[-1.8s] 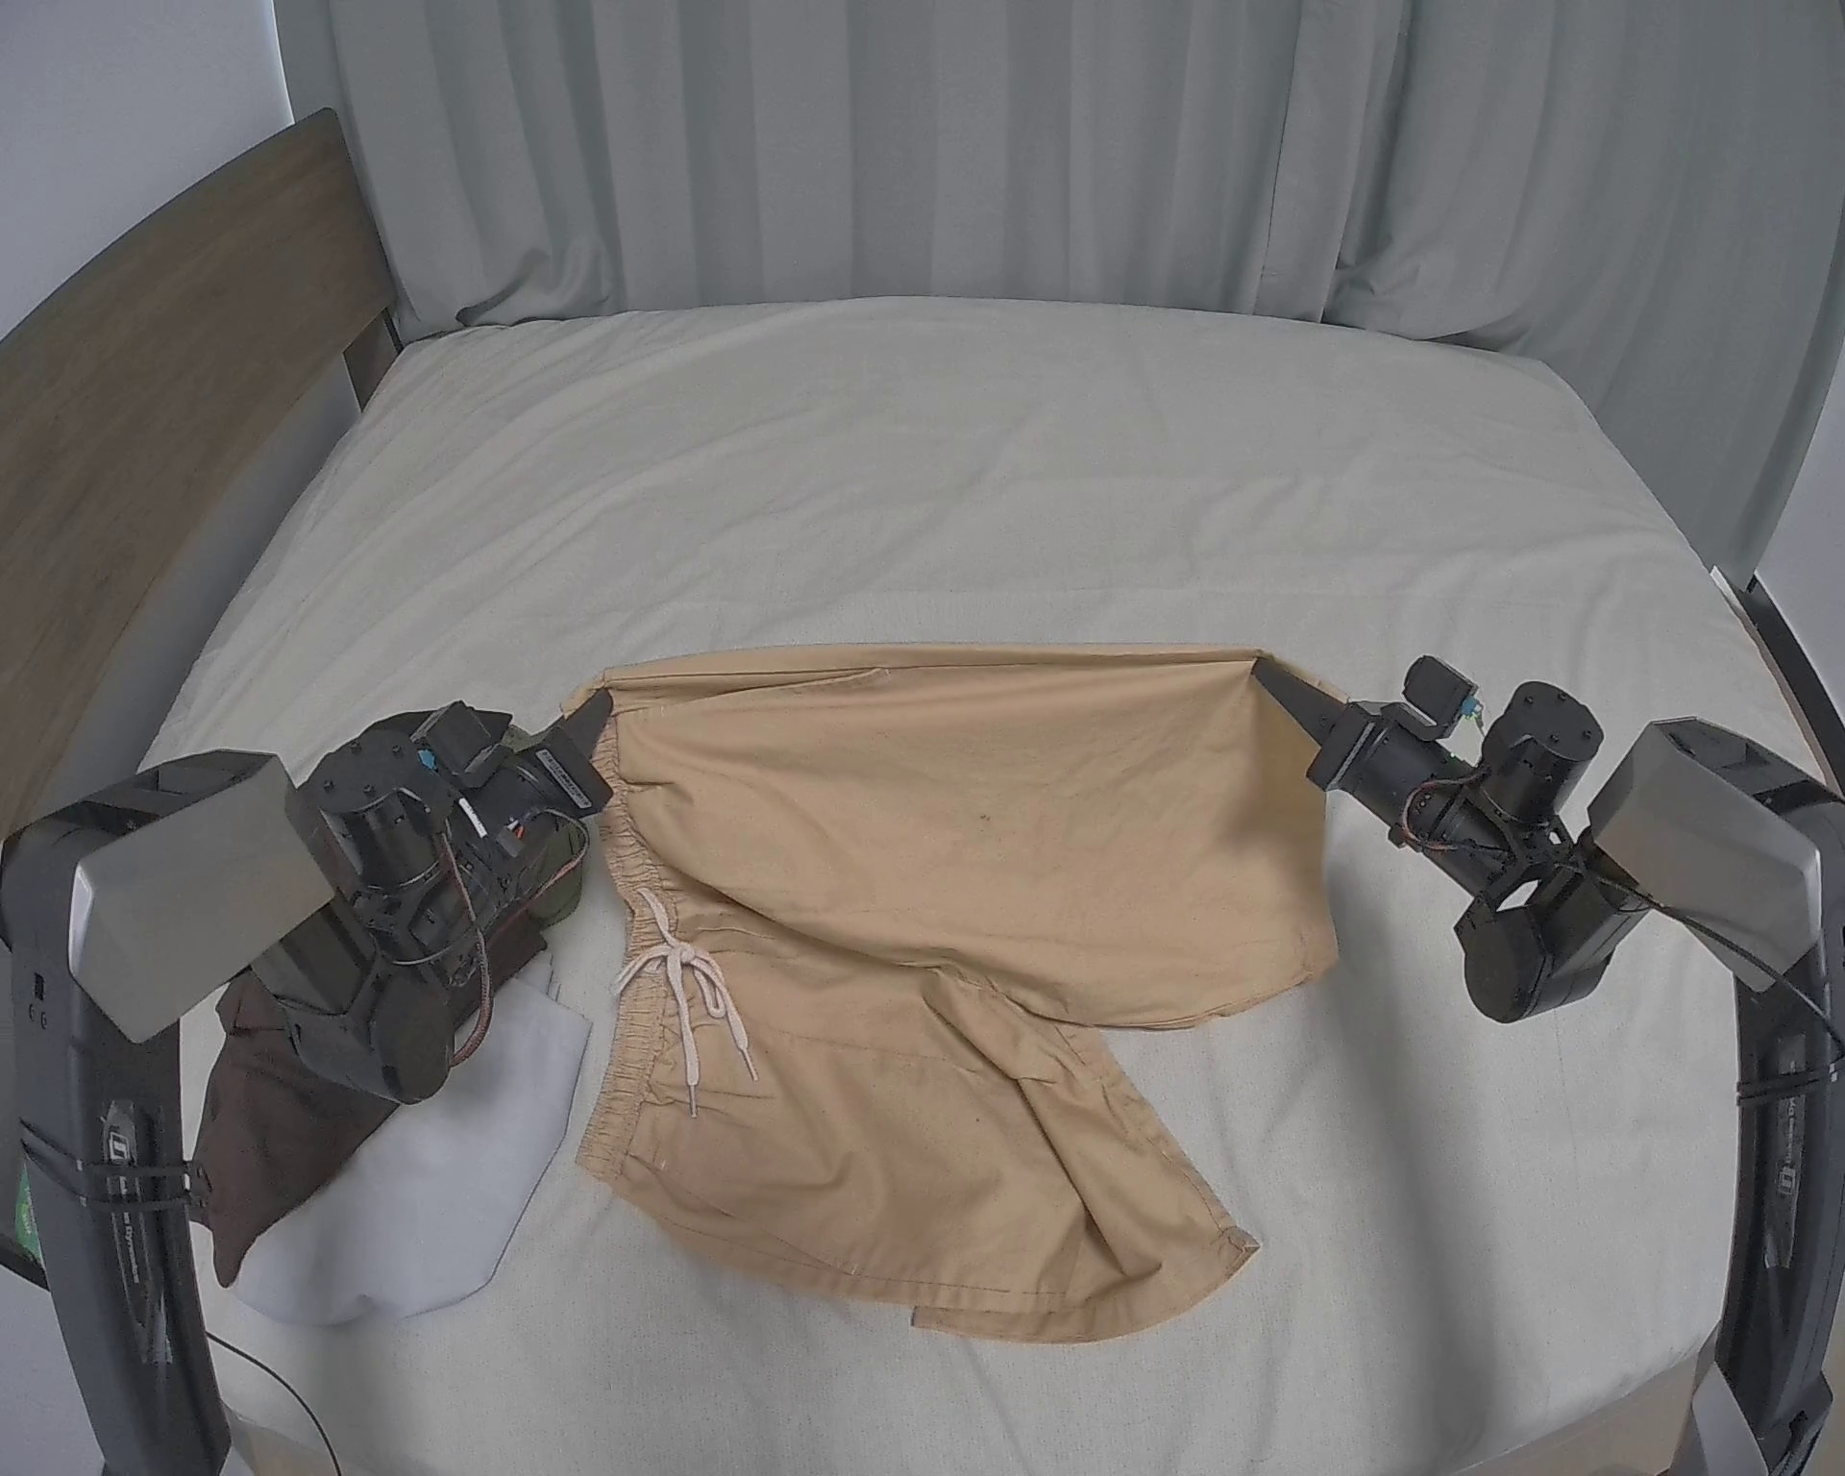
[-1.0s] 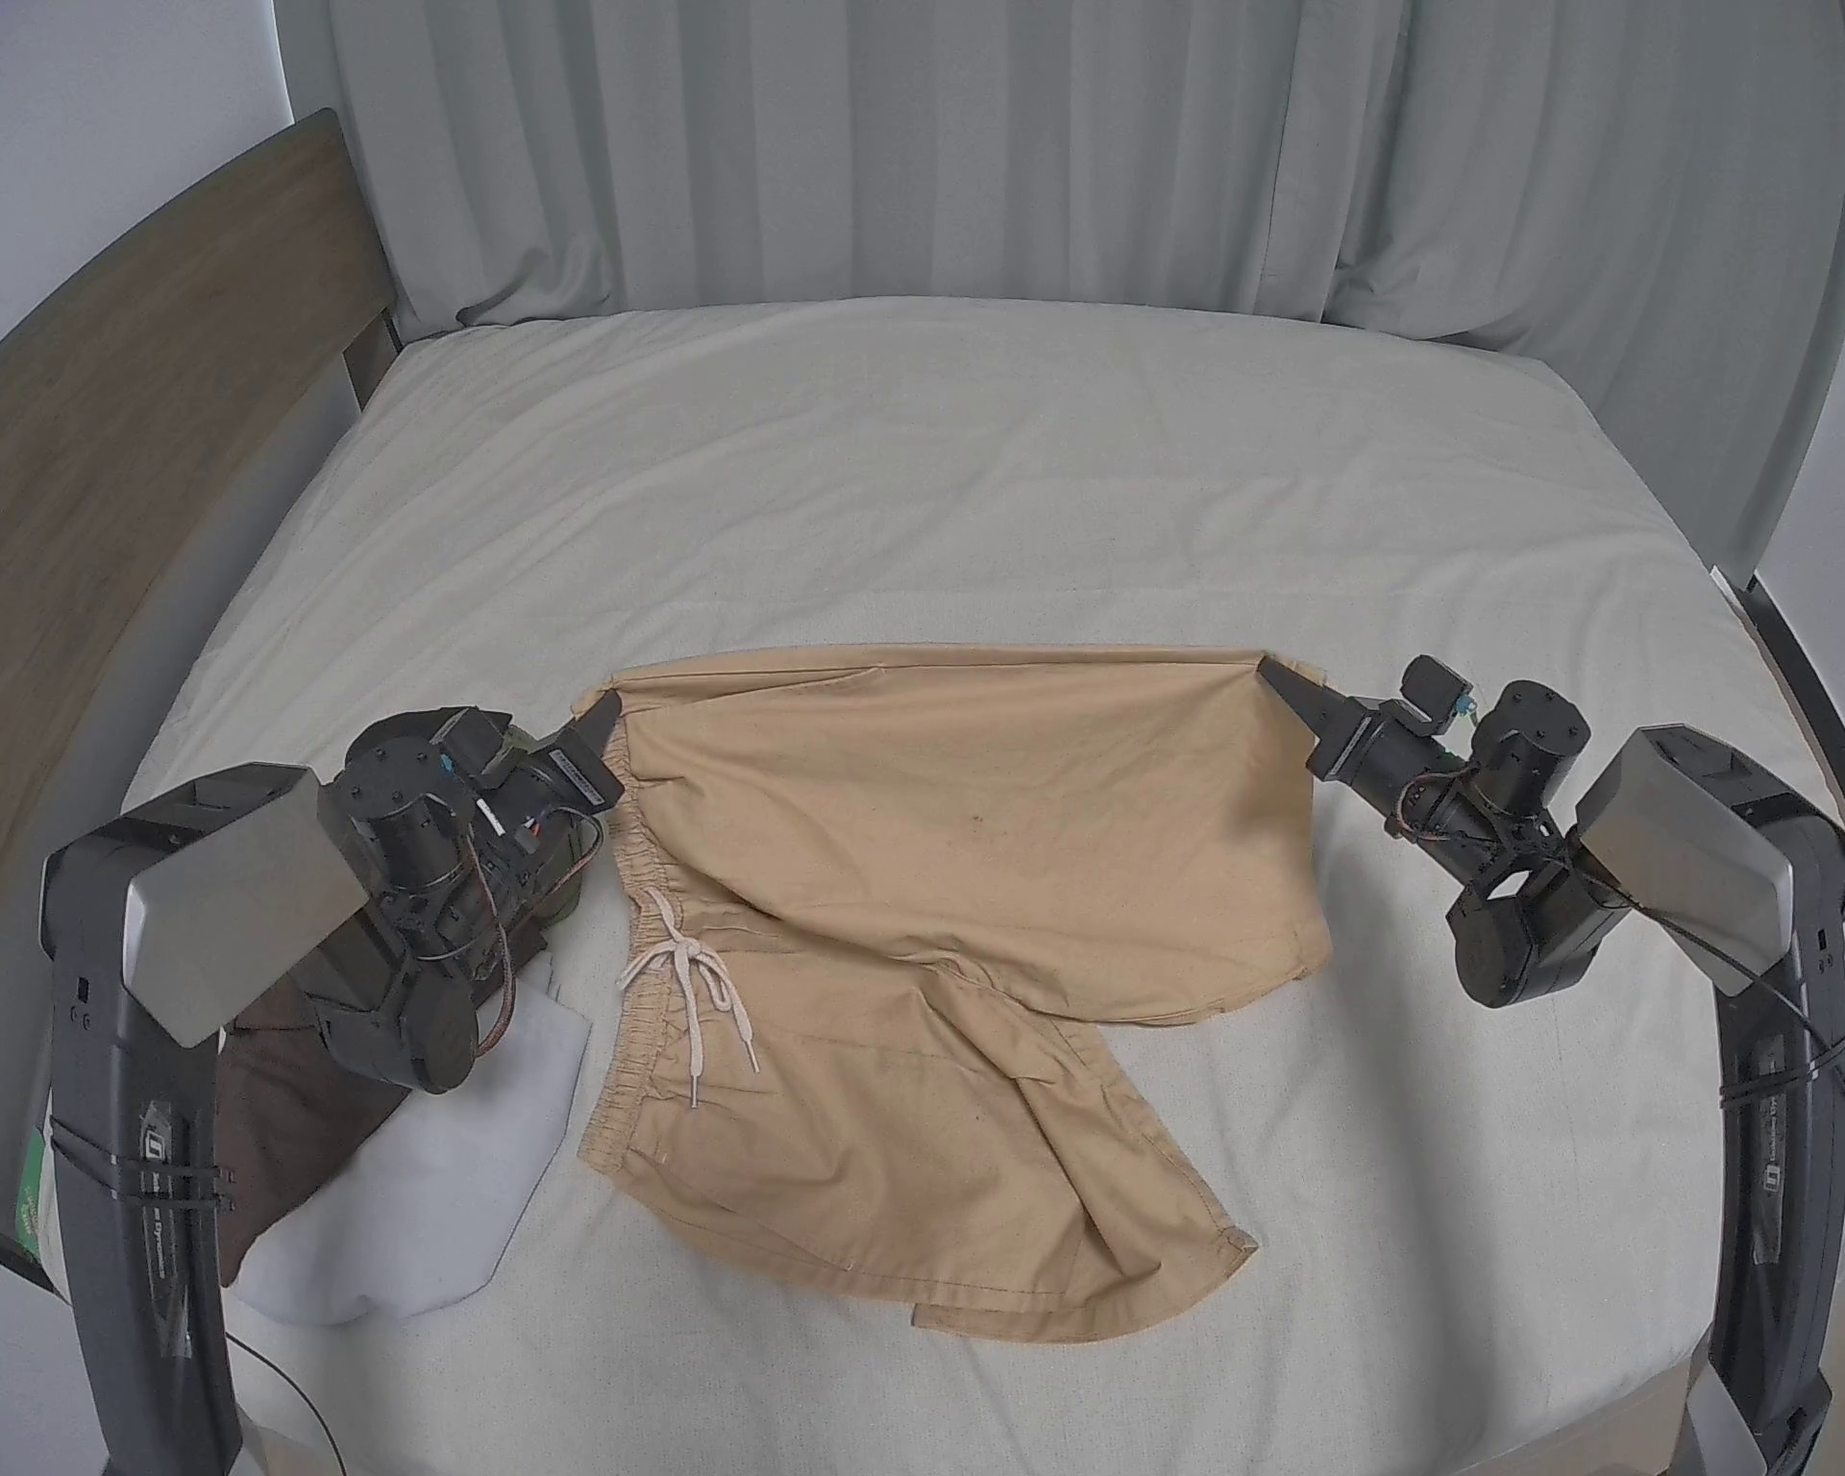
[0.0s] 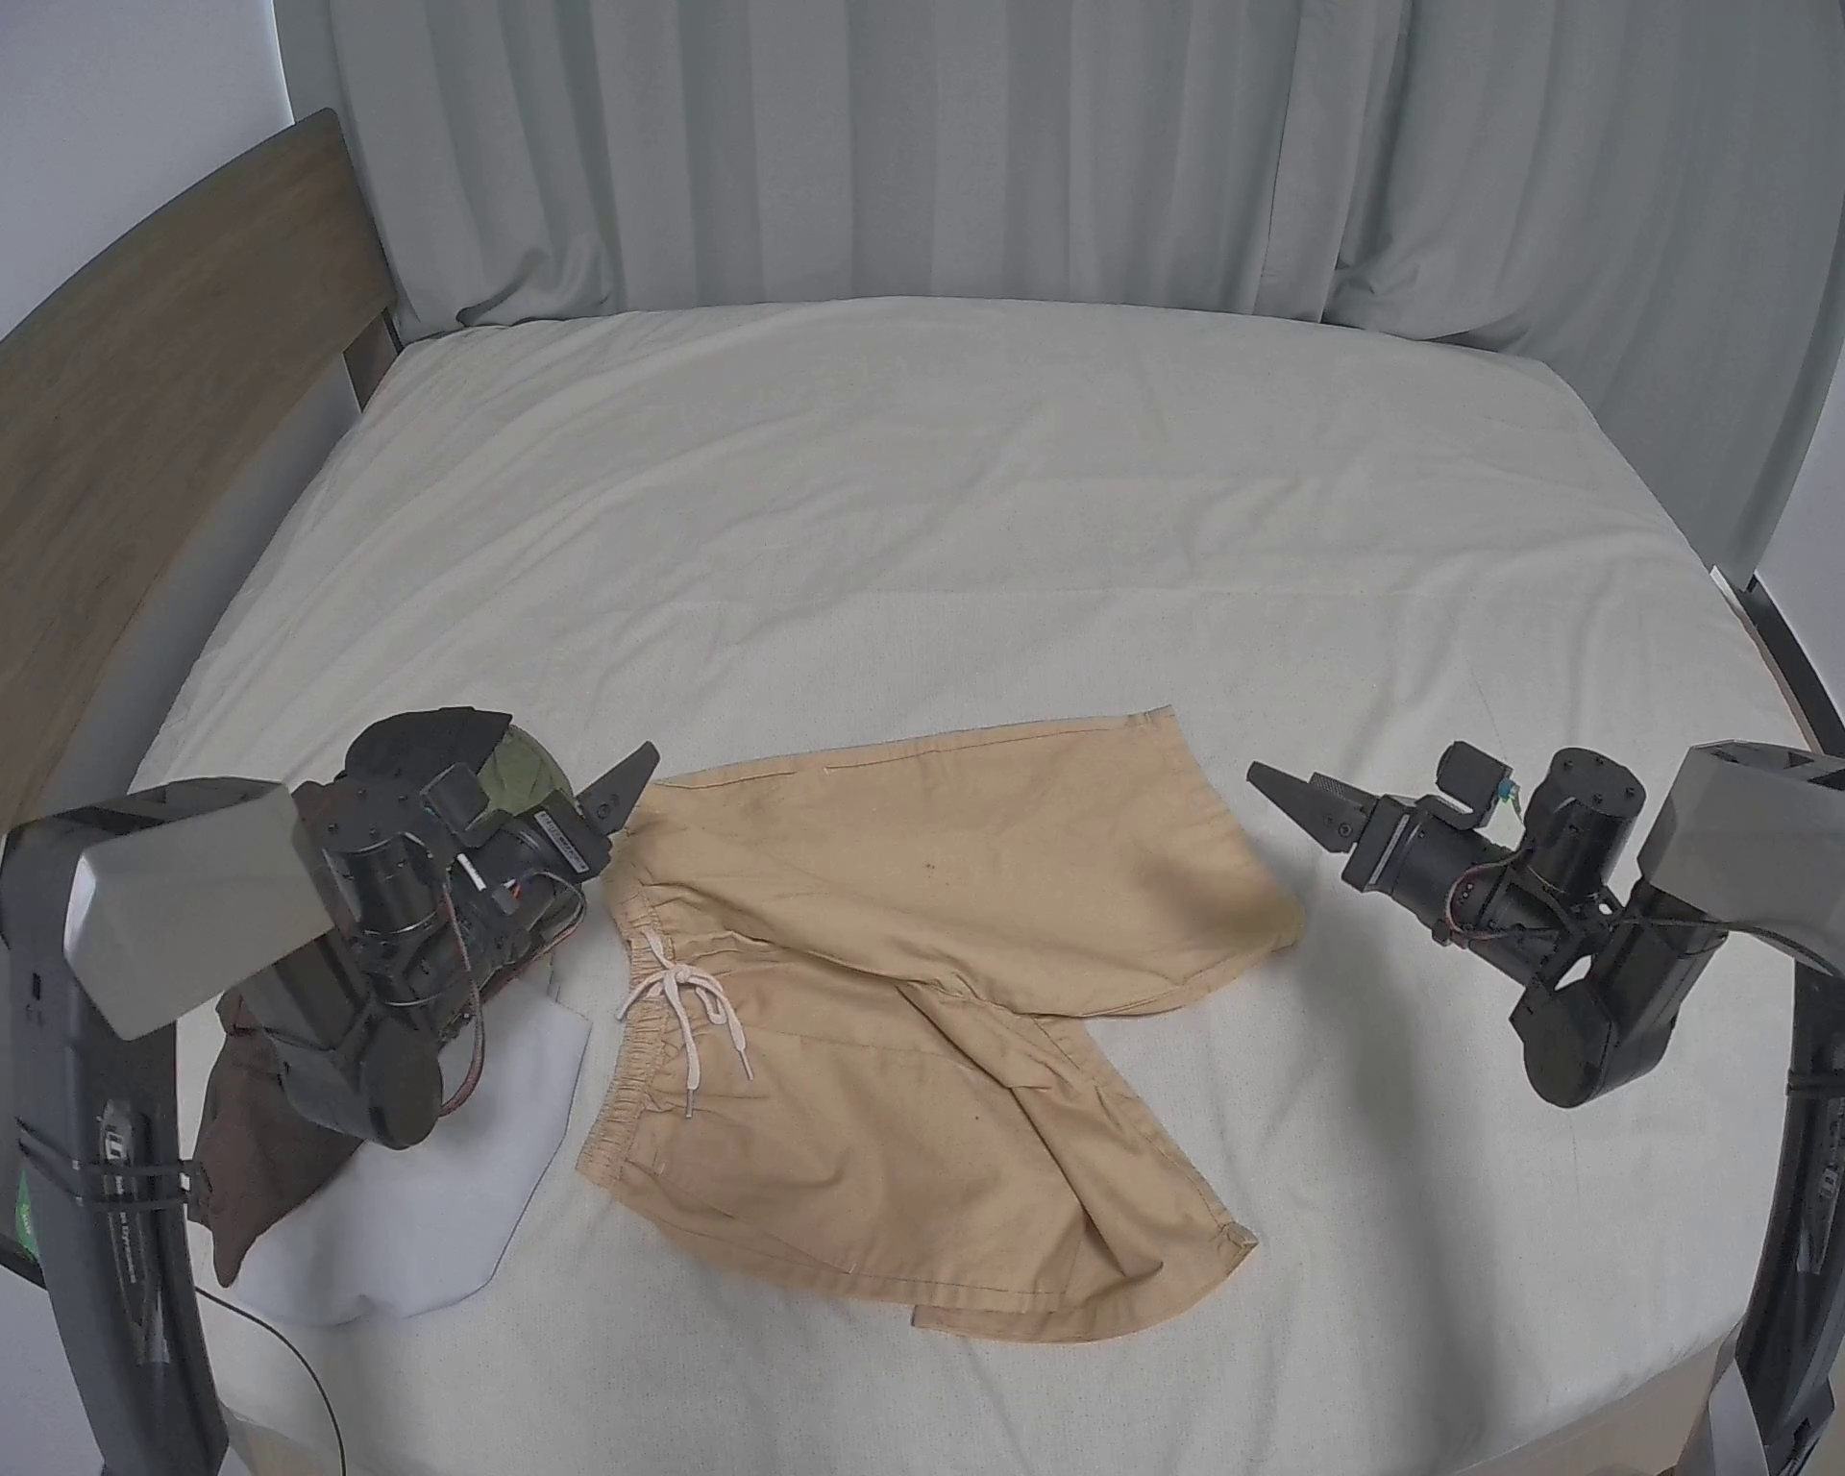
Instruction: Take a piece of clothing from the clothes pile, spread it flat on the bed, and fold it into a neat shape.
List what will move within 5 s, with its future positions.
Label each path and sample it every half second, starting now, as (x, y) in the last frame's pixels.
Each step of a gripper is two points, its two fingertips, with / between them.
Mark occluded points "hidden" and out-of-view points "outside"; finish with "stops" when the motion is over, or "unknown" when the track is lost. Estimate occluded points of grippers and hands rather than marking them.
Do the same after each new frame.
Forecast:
robot's left gripper: (564, 800)/(649, 758) (505, 853)/(584, 835) (500, 925)/(585, 985) (511, 952)/(591, 1056) (511, 970)/(592, 1077) (518, 1010)/(599, 1122) (522, 1030)/(602, 1135) stops
robot's right gripper: (1258, 770)/(1317, 779) (1282, 881)/(1340, 881) (1280, 910)/(1337, 906) (1263, 946)/(1319, 941) (1252, 968)/(1309, 962) (1227, 1012)/(1289, 1005) (1212, 1073)/(1278, 1069) (1206, 1149)/(1277, 1146) (1199, 1226)/(1274, 1219) (1172, 1264)/(1249, 1255) (1199, 1243)/(1218, 1243)

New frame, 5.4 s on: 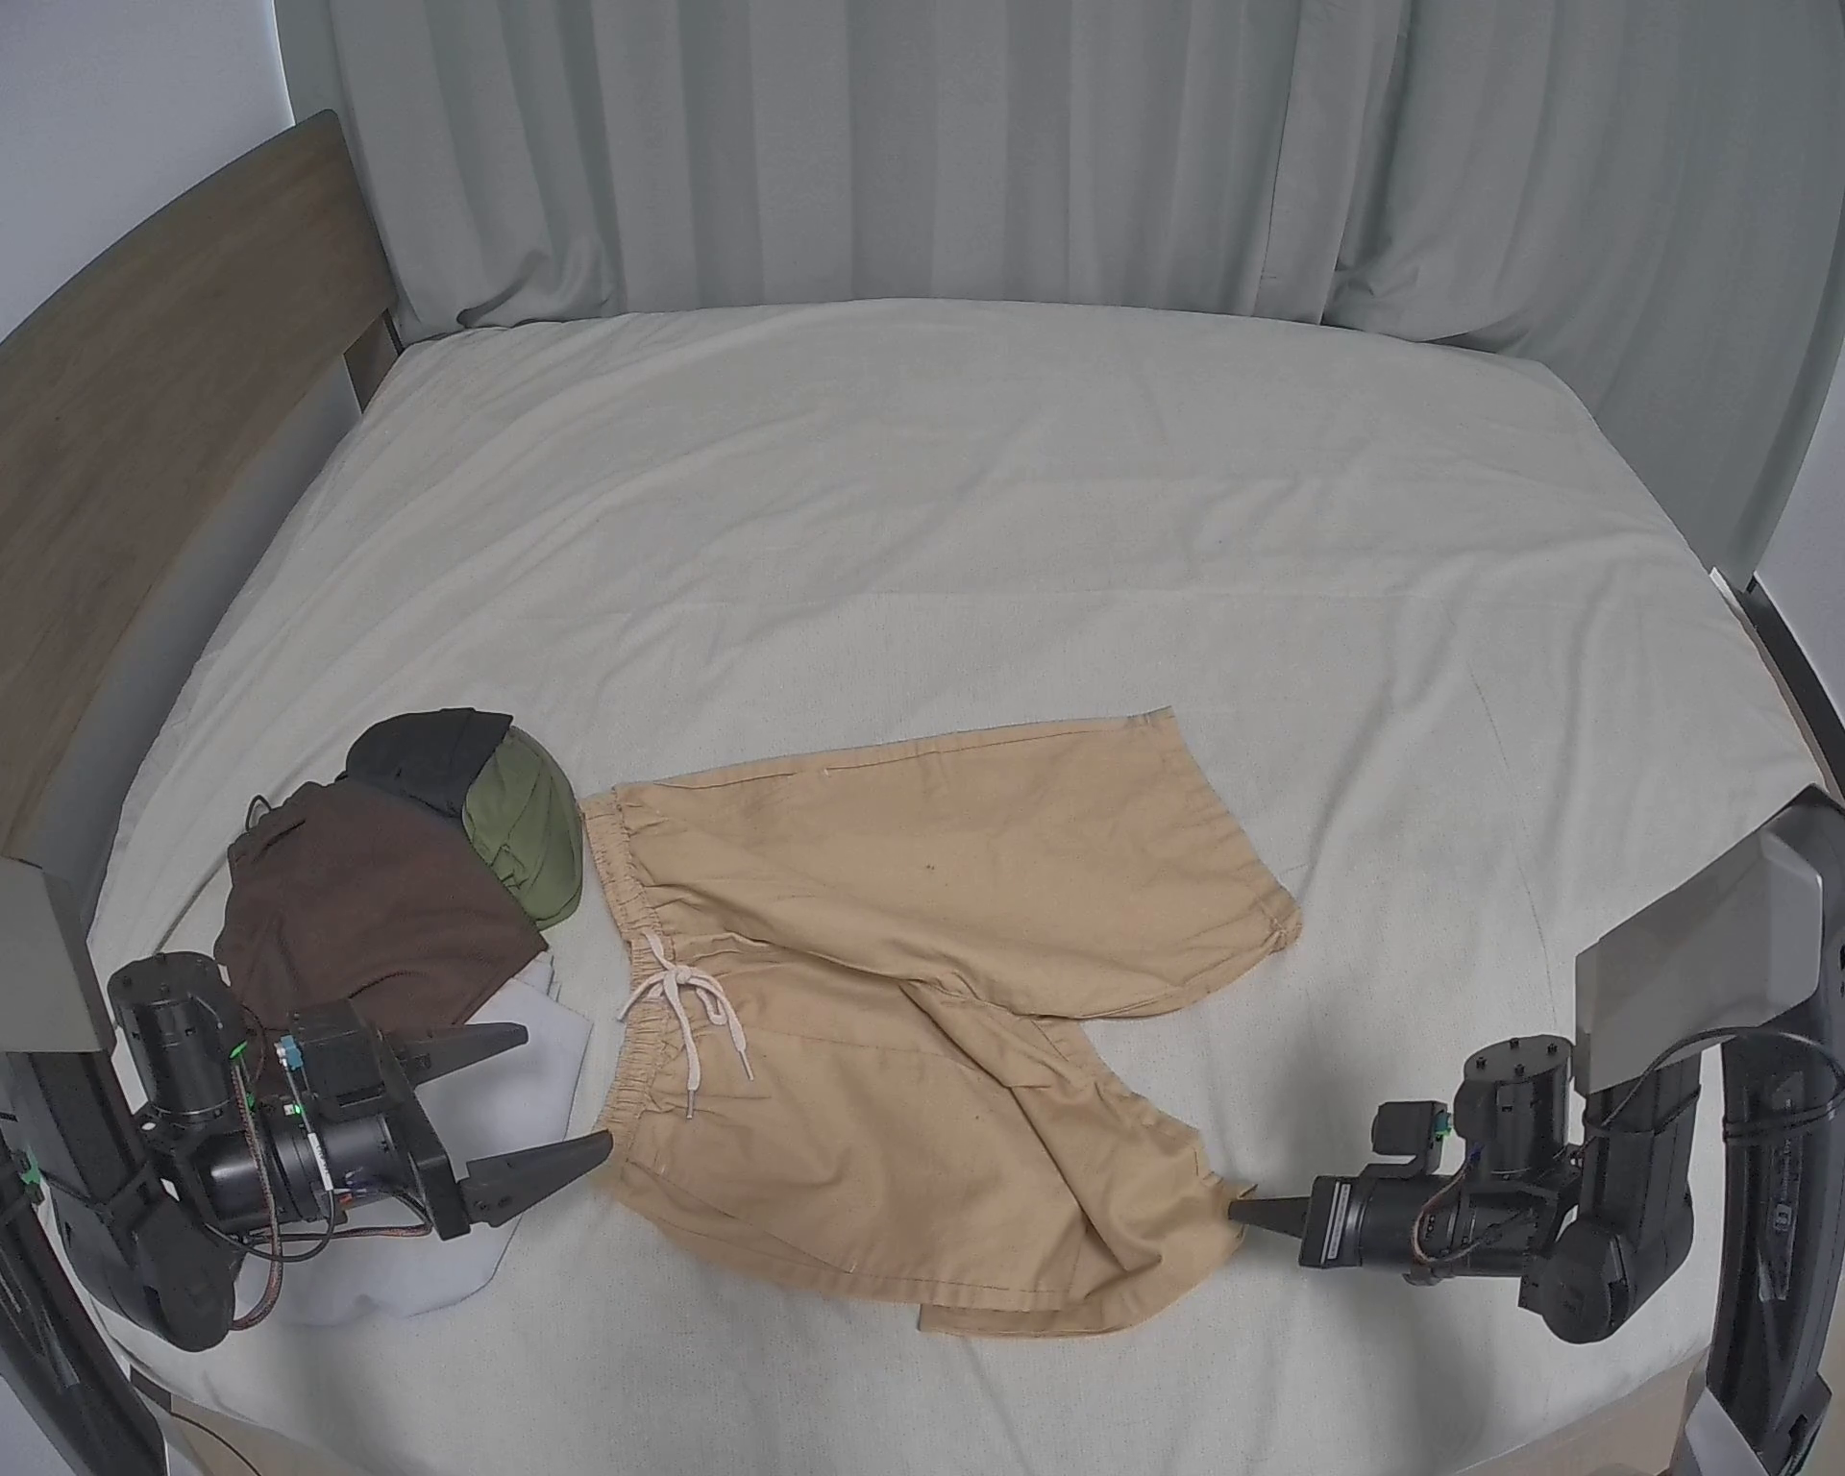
robot's left gripper: (525, 1037)/(605, 1141) (528, 1039)/(607, 1143) (528, 1038)/(608, 1141) (529, 1038)/(609, 1142) (529, 1029)/(609, 1130) (533, 1033)/(612, 1126) (534, 1020)/(613, 1115) (533, 1010)/(613, 1105) (534, 1014)/(613, 1108) (528, 1023)/(607, 1094) (512, 1035)/(598, 1061)
robot's right gripper: (1235, 1202)/(1238, 1202) (1288, 1110)/(1291, 1110) (1304, 1023)/(1307, 1023) (1308, 979)/(1312, 980) (1305, 955)/(1308, 955) (1303, 954)/(1307, 954) (1262, 946)/(1345, 959) (1248, 941)/(1331, 945) (1208, 1012)/(1290, 998) (1196, 1037)/(1281, 1008) (1195, 1040)/(1281, 1010)

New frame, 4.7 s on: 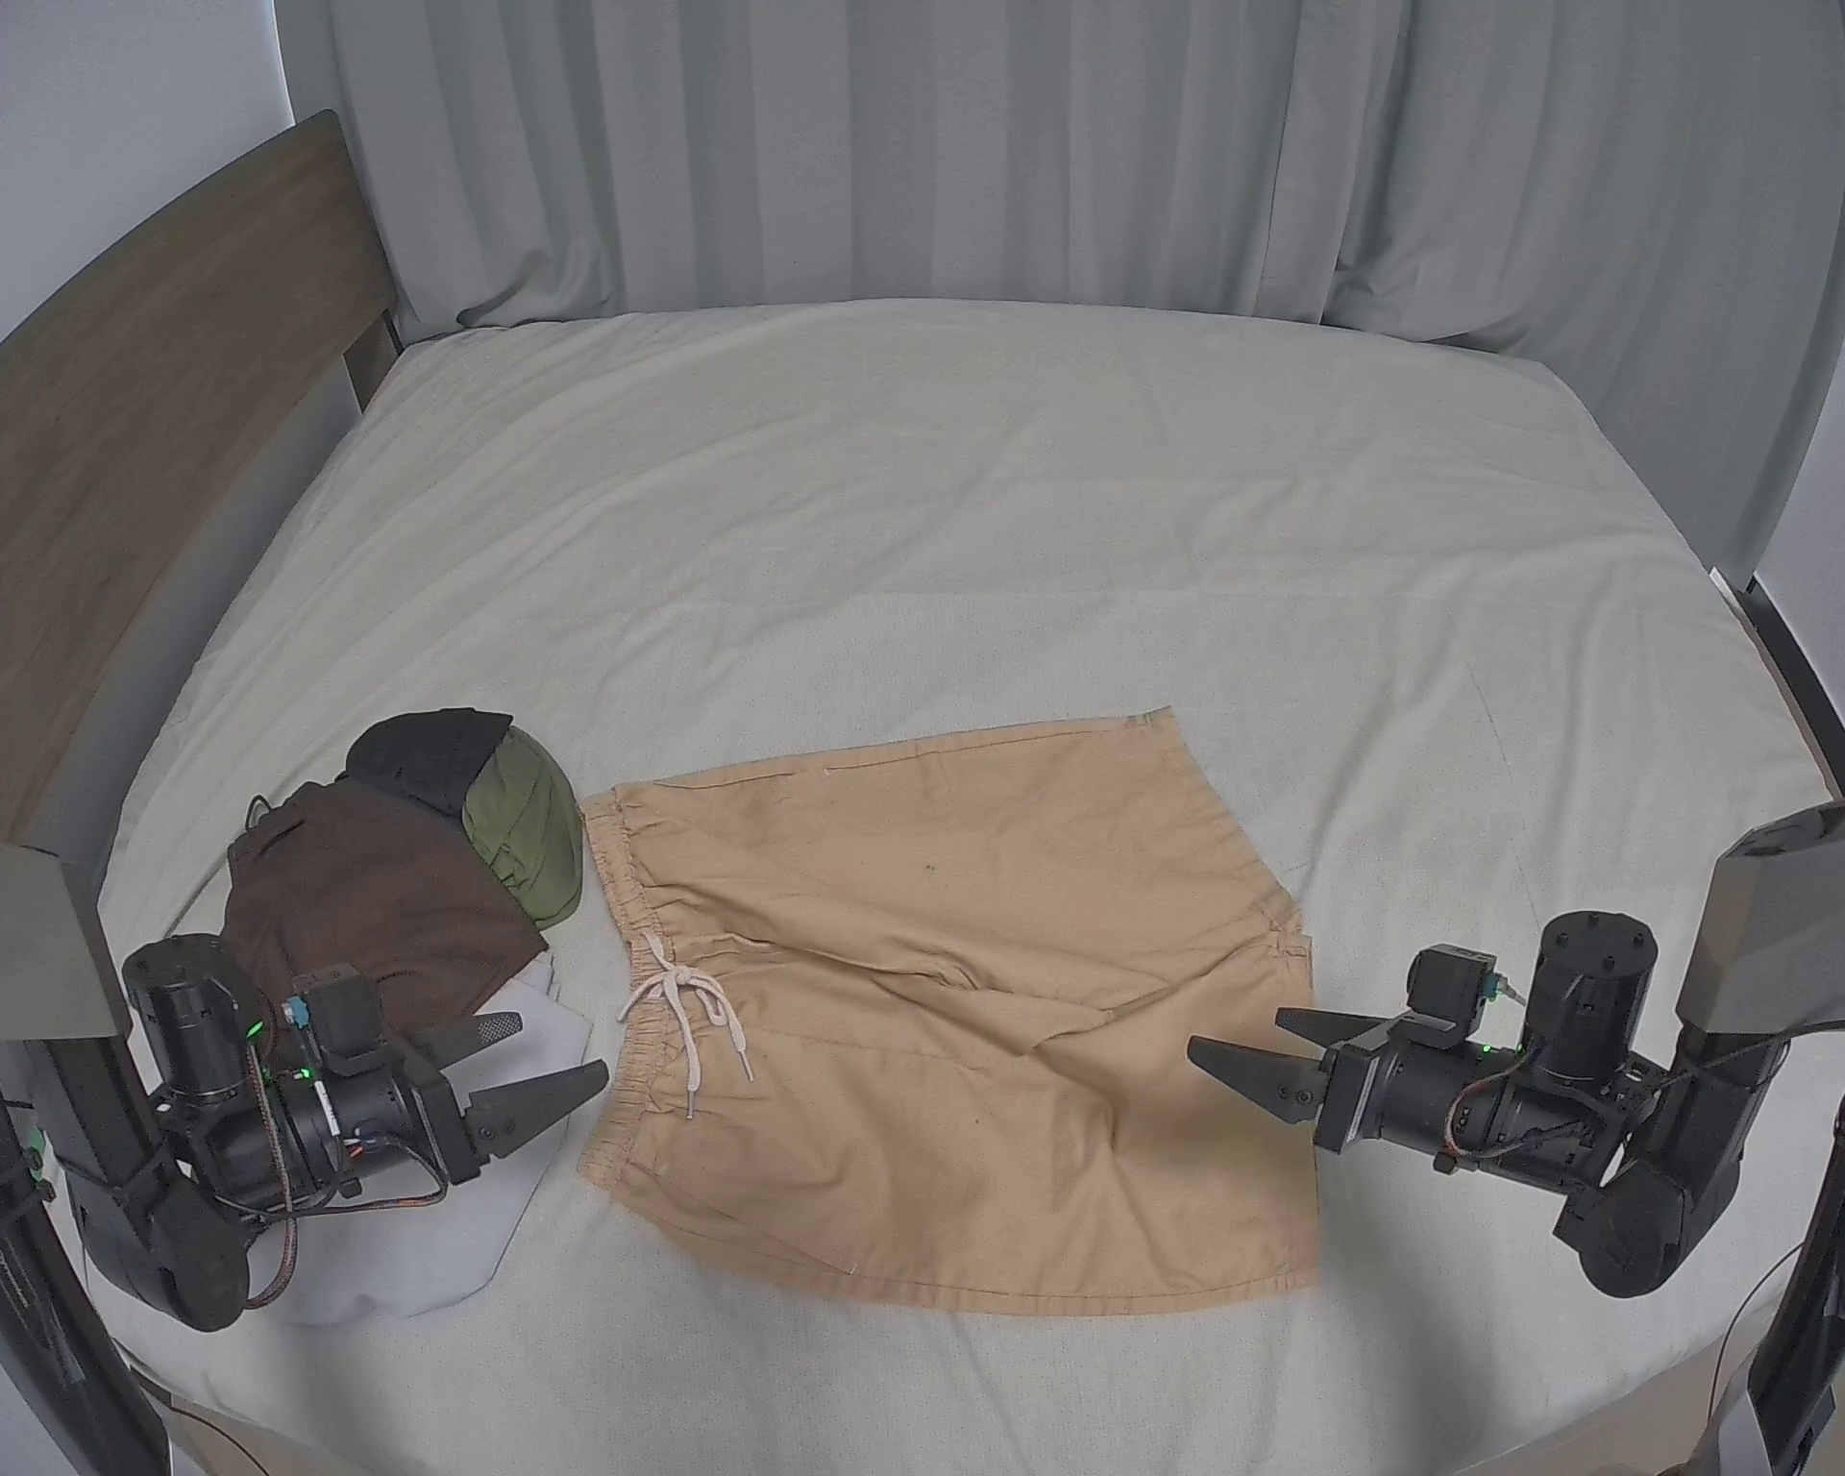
robot's left gripper: (520, 1024)/(601, 1073) (522, 1063)/(609, 1086) (538, 1096)/(625, 1115) (554, 1128)/(640, 1144) (563, 1149)/(647, 1161) (572, 1161)/(653, 1146) (588, 1153)/(672, 1140) (626, 1153)/(639, 1152) stops
robot's right gripper: (1195, 1039)/(1281, 1010) (1195, 1040)/(1281, 1011) (1193, 1045)/(1280, 1016) (1192, 1050)/(1278, 1021) (1192, 1051)/(1278, 1022) (1192, 1052)/(1278, 1023) (1192, 1052)/(1279, 1023) (1194, 1059)/(1281, 1030) (1203, 1165)/(1288, 1123) (1227, 1226)/(1313, 1182) (1236, 1263)/(1322, 1220)

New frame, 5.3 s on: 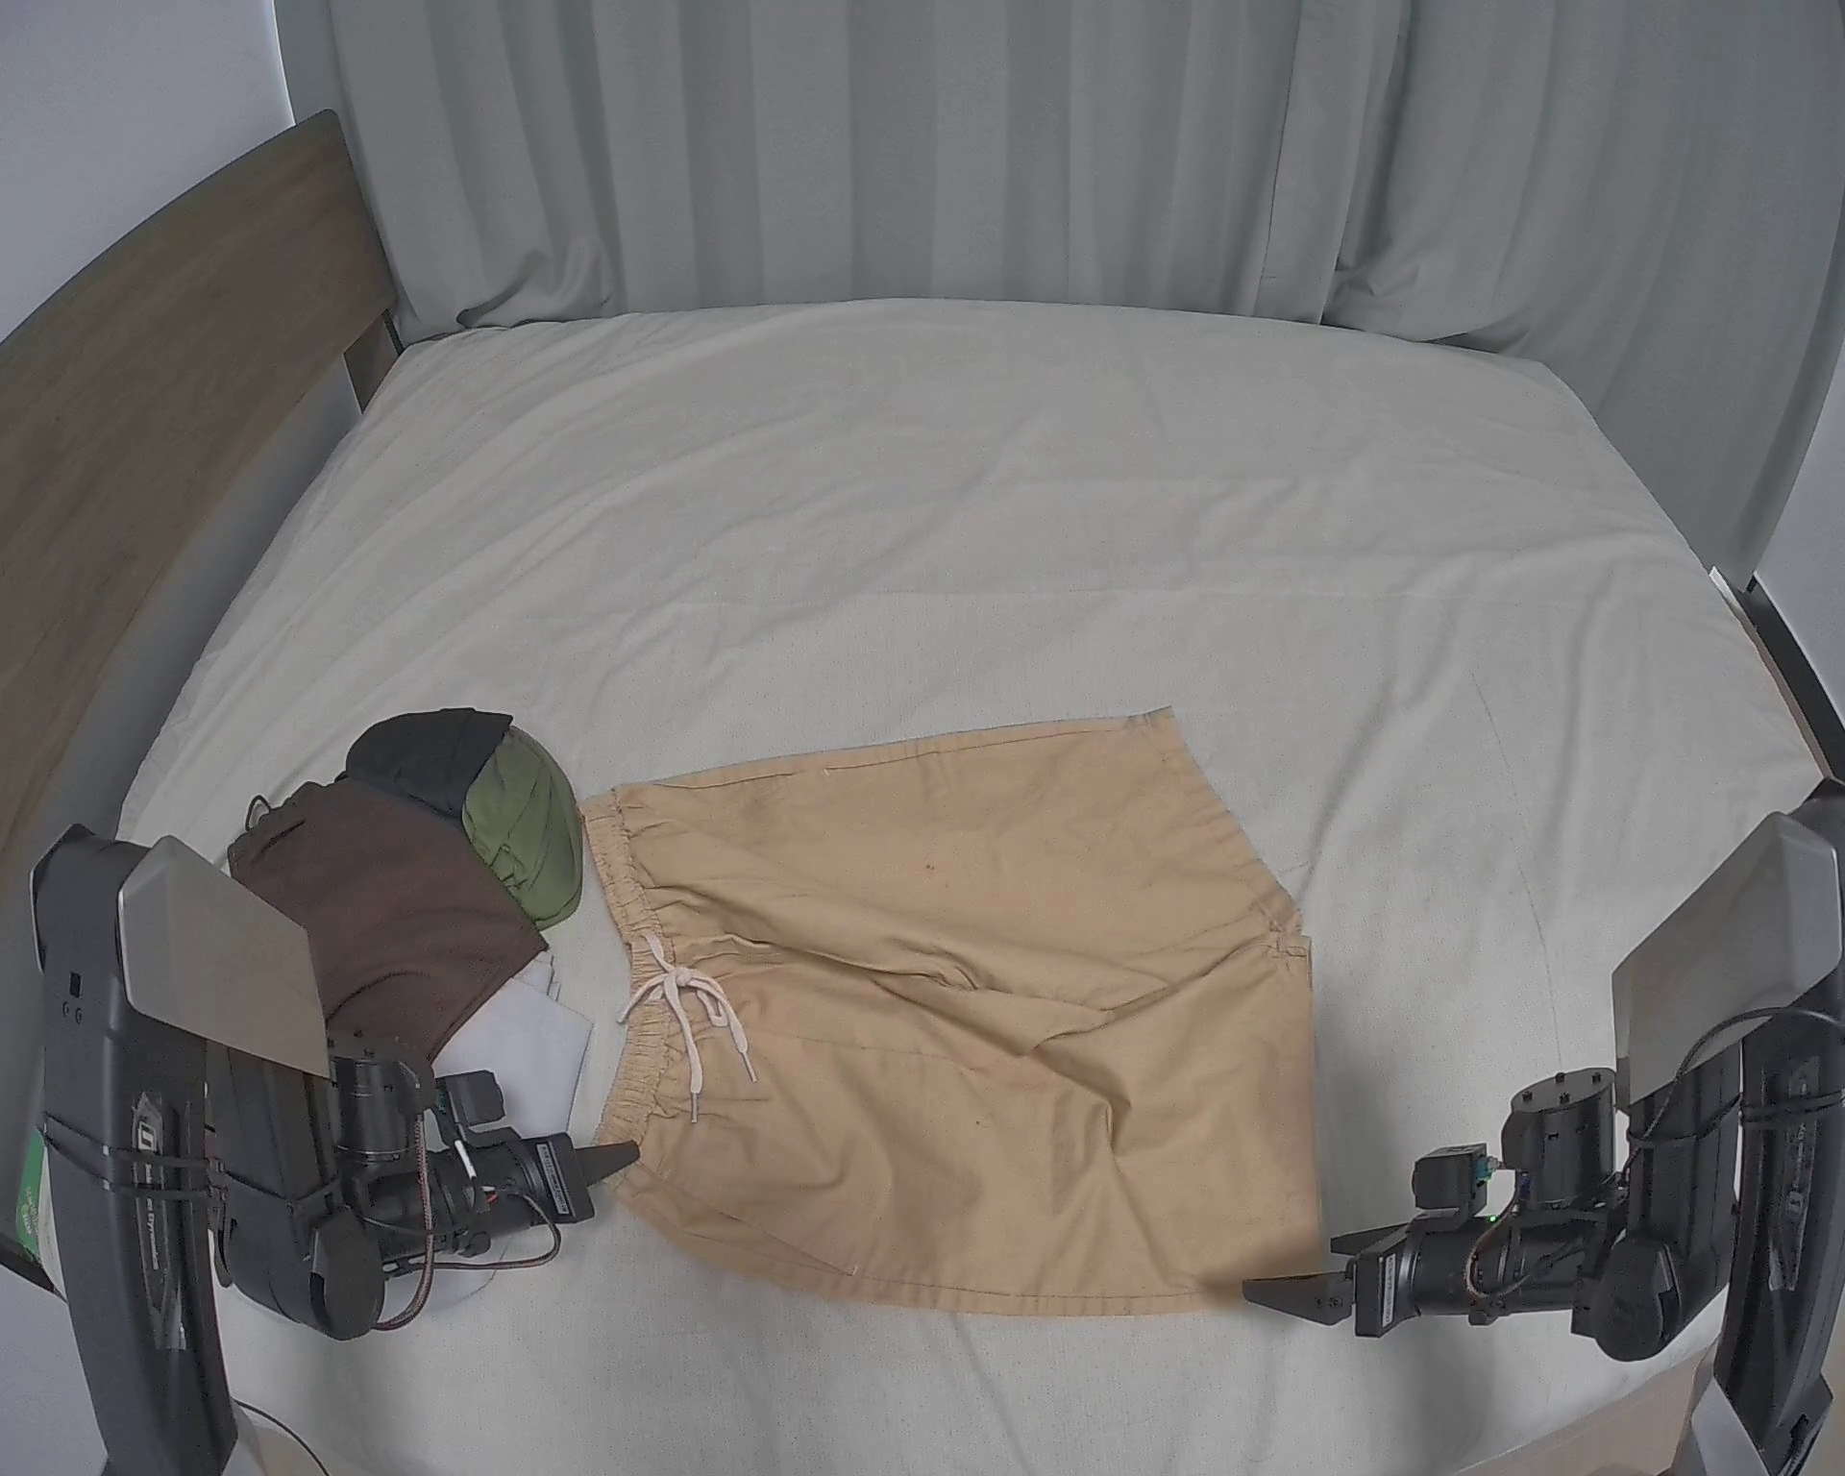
tan drawstring shorts: (954, 1021) (954, 1021) (954, 1022) (955, 1030) (957, 1045) (957, 1054) (957, 1058) (951, 1070) (946, 1052) (943, 1039) (940, 1025)
robot's left gripper: (629, 1155)/(636, 1154) (628, 1159)/(635, 1158) (627, 1158)/(634, 1157) (620, 1199)/(627, 1199) (606, 1257)/(613, 1259) (598, 1263)/(605, 1266) (597, 1272)/(605, 1275) (594, 1298)/(602, 1301) (604, 1252)/(611, 1255) (612, 1196)/(619, 1198) (612, 1178)/(619, 1180)
robot's right gripper: (1248, 1283)/(1334, 1240) (1237, 1285)/(1323, 1244) (1276, 1262)/(1282, 1259) (1288, 1269)/(1292, 1266) (1298, 1278)/(1303, 1276) (1301, 1294)/(1307, 1291) (1306, 1312)/(1311, 1310) (1307, 1297)/(1312, 1295) (1292, 1229)/(1297, 1226) (1291, 1192)/(1296, 1189) (1293, 1153)/(1298, 1151)

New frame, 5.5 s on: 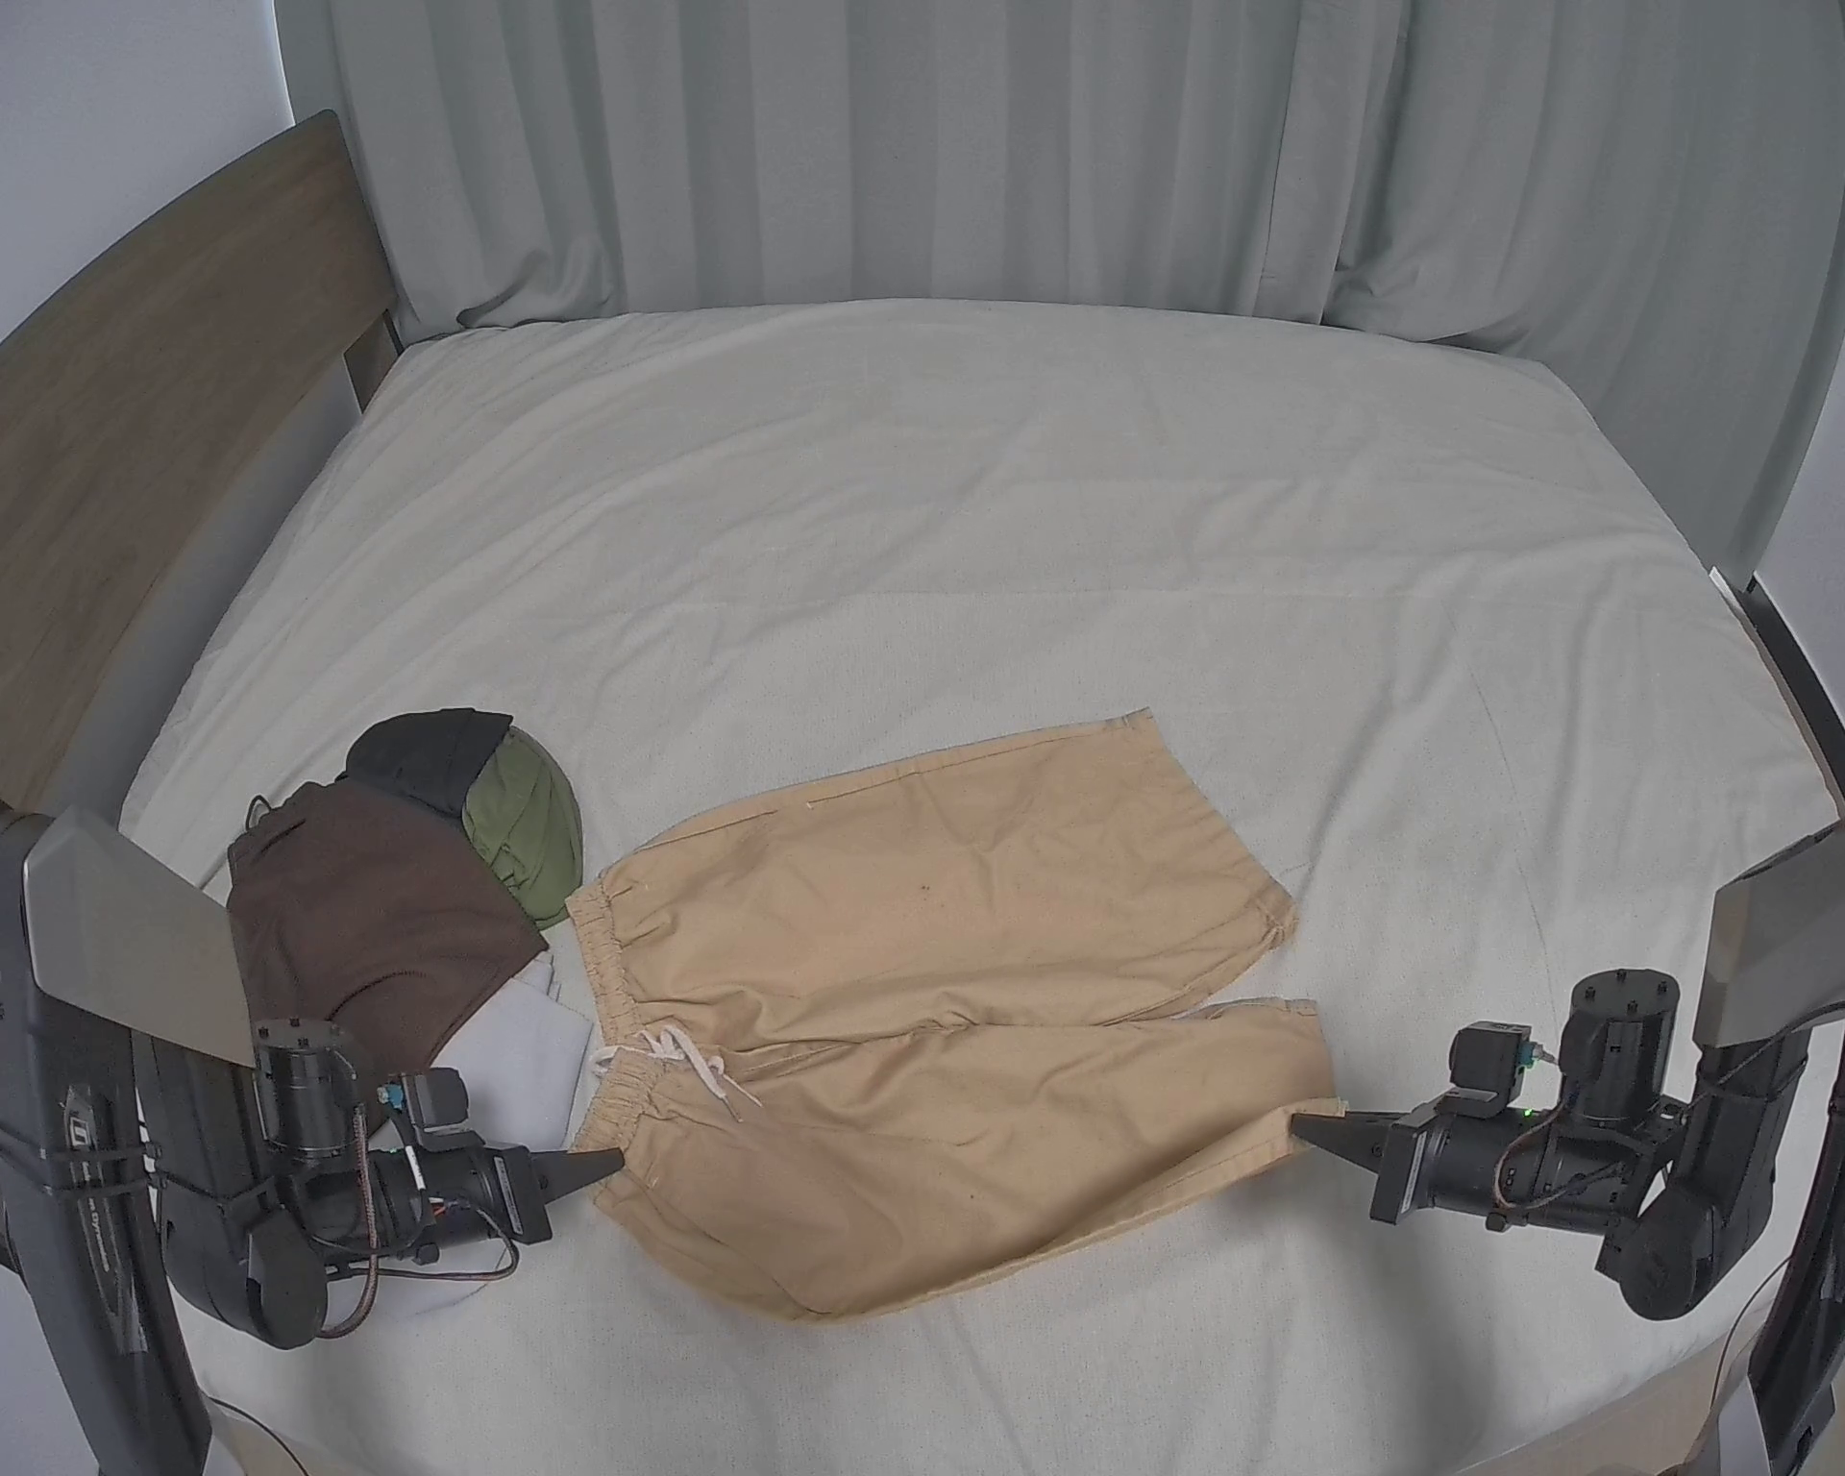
tan drawstring shorts: (937, 1012) (935, 1001) (934, 990) (934, 979) (937, 966) (943, 949) (948, 931) (952, 913) (951, 898) stops
robot's left gripper: (612, 1160)/(619, 1160) (613, 1137)/(619, 1138) (607, 1118)/(613, 1118) (603, 1083)/(609, 1082) (596, 1052)/(601, 1050) (591, 1033)/(597, 1031) (582, 995)/(588, 993) (569, 946)/(574, 943) (564, 930)/(570, 926) (560, 909)/(566, 905) (569, 910)/(575, 905)
robot's right gripper: (1297, 1116)/(1302, 1114) (1299, 1079)/(1304, 1077) (1303, 1045)/(1307, 1043) (1303, 1015)/(1308, 1014) (1308, 973)/(1312, 972) (1307, 906)/(1311, 905) (1297, 804)/(1301, 804) (1268, 714)/(1272, 713) (1240, 683)/(1245, 683) (1211, 678)/(1215, 678) (1194, 699)/(1197, 698)

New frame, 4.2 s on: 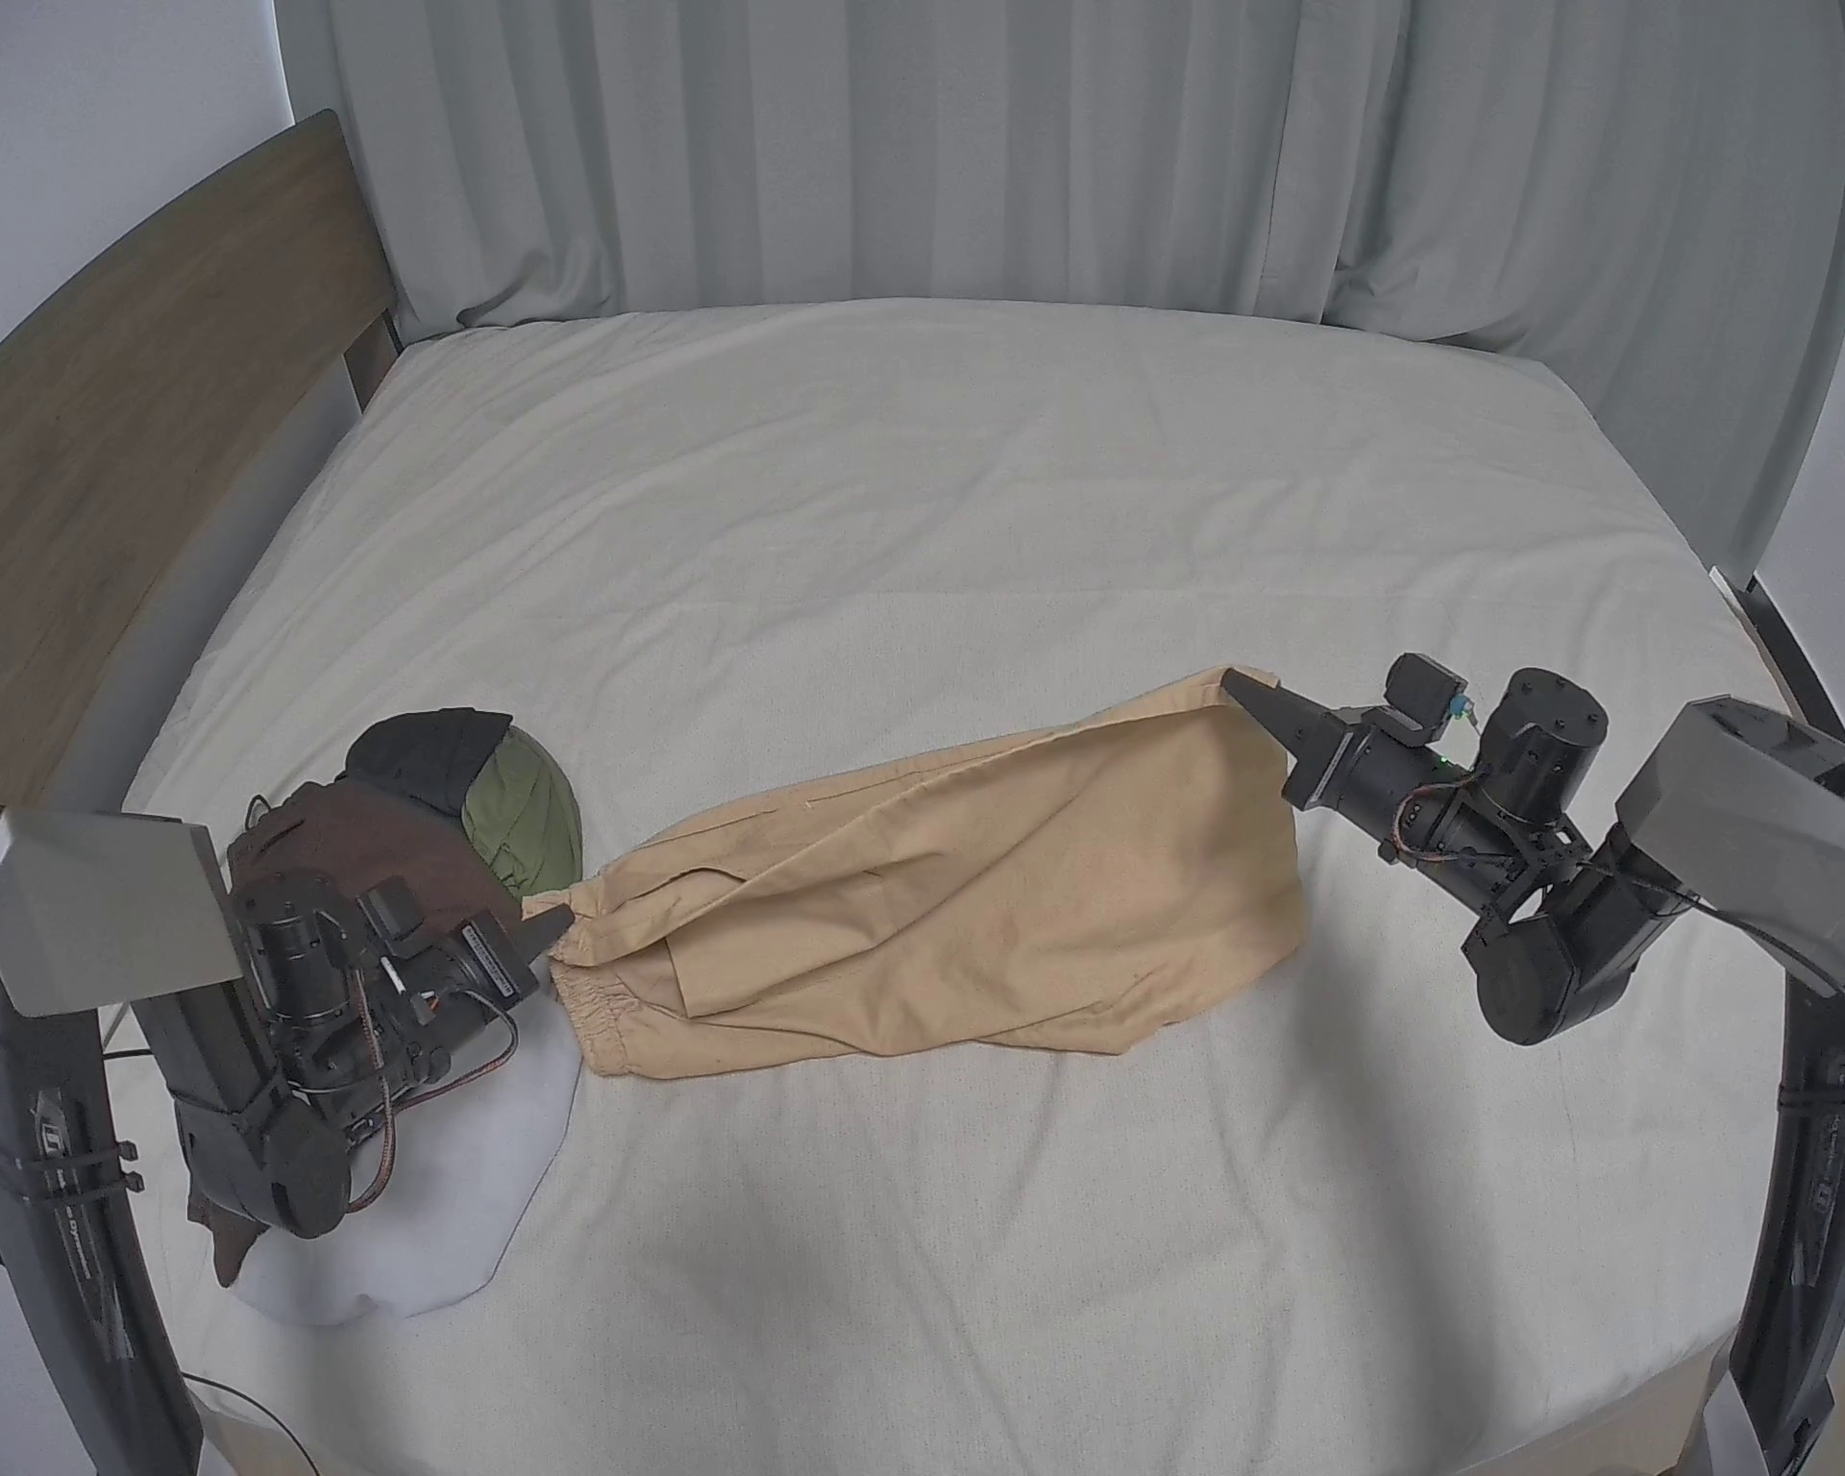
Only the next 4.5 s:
robot's left gripper: (562, 921)/(568, 917) (563, 909)/(569, 904) (569, 910)/(575, 905) (529, 911)/(587, 841) (507, 847)/(564, 773) (521, 765)/(575, 688) (565, 774)/(637, 732) (545, 795)/(667, 848) (556, 848)/(682, 913) (562, 869)/(685, 932)
robot's right gripper: (1230, 675)/(1234, 675) (1201, 688)/(1205, 688) (1190, 701)/(1197, 701) (1153, 746)/(1223, 745) (1148, 793)/(1221, 789) (1114, 837)/(1191, 828) (1127, 881)/(1204, 869) (1126, 977)/(1206, 964) (1110, 1025)/(1189, 1025) (1037, 988)/(1115, 1009)

